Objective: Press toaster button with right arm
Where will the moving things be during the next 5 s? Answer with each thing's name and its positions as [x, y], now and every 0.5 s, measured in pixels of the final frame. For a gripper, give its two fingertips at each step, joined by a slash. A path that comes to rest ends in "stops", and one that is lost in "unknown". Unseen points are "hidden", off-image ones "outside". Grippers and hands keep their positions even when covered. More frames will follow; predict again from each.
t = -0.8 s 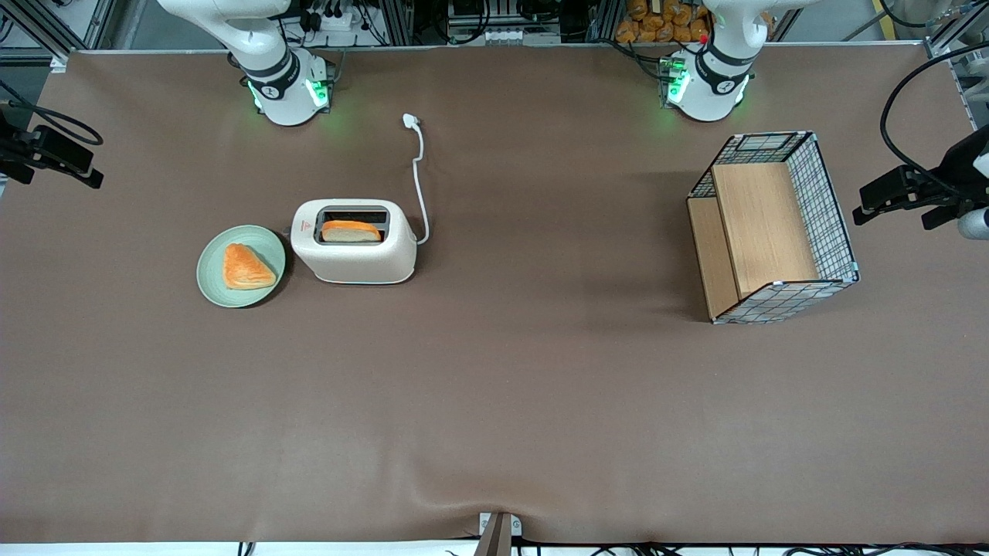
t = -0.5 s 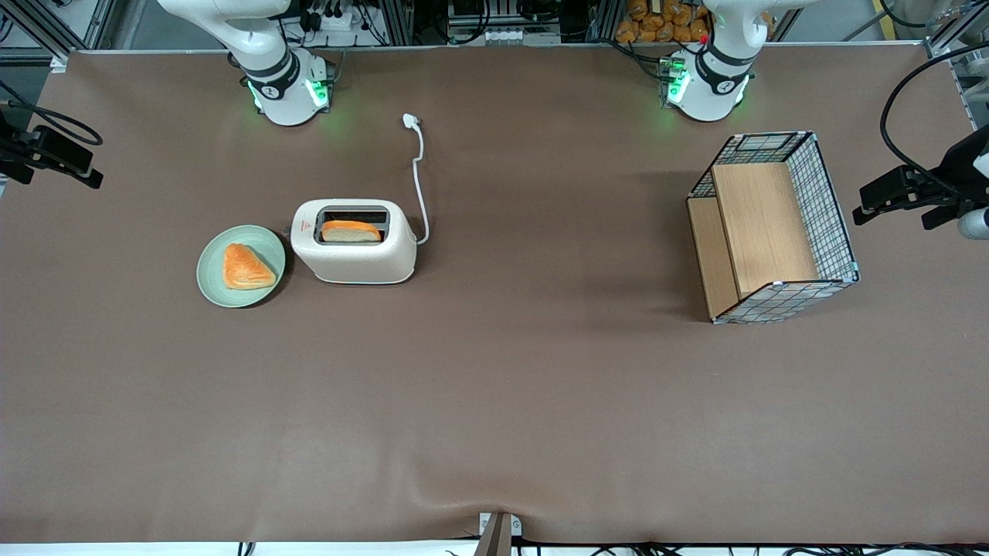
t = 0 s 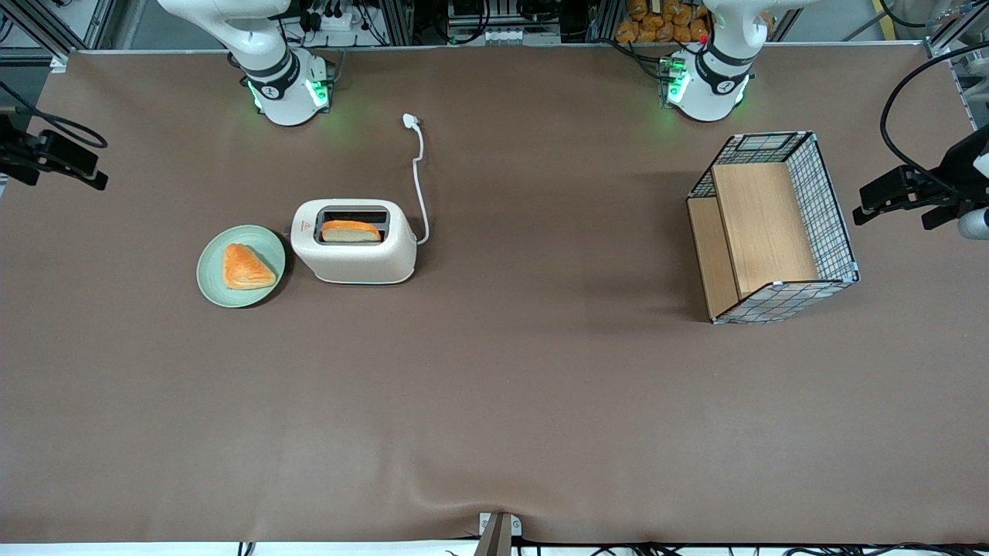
gripper: [41, 181]/[103, 184] [108, 190]/[160, 190] [188, 206]/[227, 207] [239, 197]/[271, 201] [261, 214]/[274, 216] [274, 223]/[274, 222] [279, 224]/[279, 224] [290, 228]/[290, 228] [291, 230]/[292, 230] [295, 235]/[296, 235] [296, 238]/[297, 238]

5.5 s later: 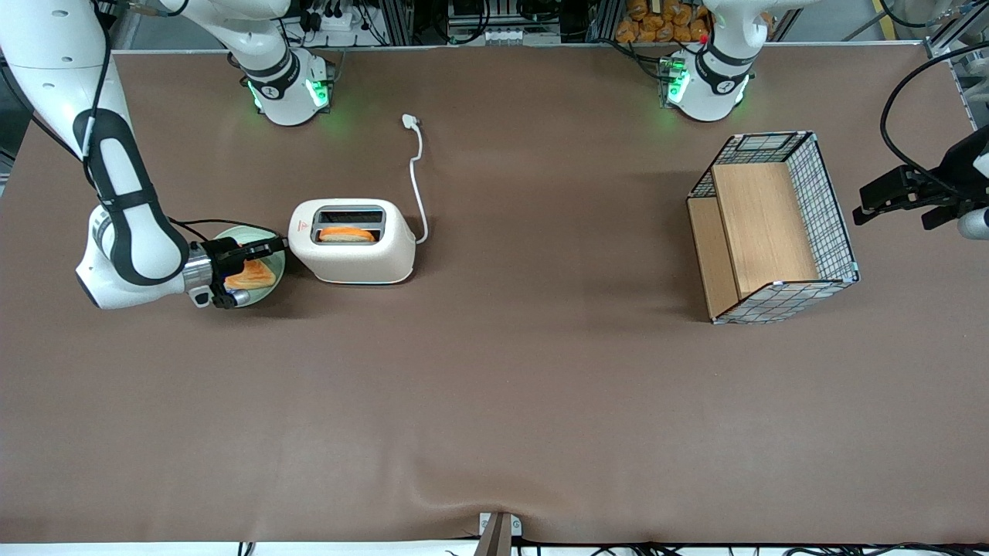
gripper: [298, 239]/[298, 239] [297, 239]/[298, 239] [296, 247]/[296, 247] [277, 266]/[285, 263] [234, 287]/[258, 275] [178, 284]/[213, 266] [118, 255]/[164, 238] [87, 208]/[141, 205] [59, 180]/[118, 183] [42, 175]/[103, 178] [39, 174]/[100, 178]

